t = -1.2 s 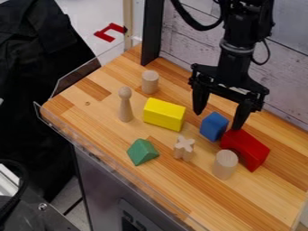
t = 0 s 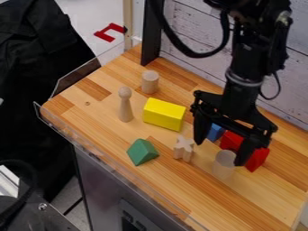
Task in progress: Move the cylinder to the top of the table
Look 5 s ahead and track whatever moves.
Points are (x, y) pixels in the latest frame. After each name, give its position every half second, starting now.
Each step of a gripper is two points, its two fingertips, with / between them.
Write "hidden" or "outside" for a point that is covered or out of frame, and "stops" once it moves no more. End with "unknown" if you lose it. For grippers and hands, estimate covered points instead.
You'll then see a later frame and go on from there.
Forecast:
wooden cylinder: (225, 164) (225, 164) (225, 164) (225, 164) (224, 165) (222, 155) (207, 110) (190, 79) (184, 77) (179, 80) (178, 86)
black robot gripper: (198, 144)/(238, 165) (201, 152)/(240, 174) (202, 158)/(240, 180) (202, 164)/(240, 186) (204, 168)/(237, 188) (205, 160)/(230, 173) (191, 117)/(216, 126) (175, 88)/(199, 93) (170, 86)/(193, 90) (166, 88)/(188, 91) (165, 93)/(186, 96)

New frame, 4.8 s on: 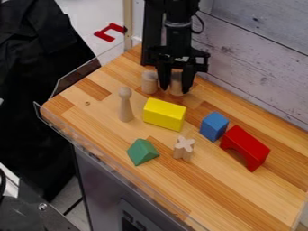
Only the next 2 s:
wooden cylinder: (177, 83) (179, 91) (182, 95) (183, 96) (185, 96)
black robot gripper: (164, 90)/(185, 94) (166, 96)/(187, 100) (168, 100)/(189, 106) (166, 97)/(194, 103) (164, 94)/(198, 101)

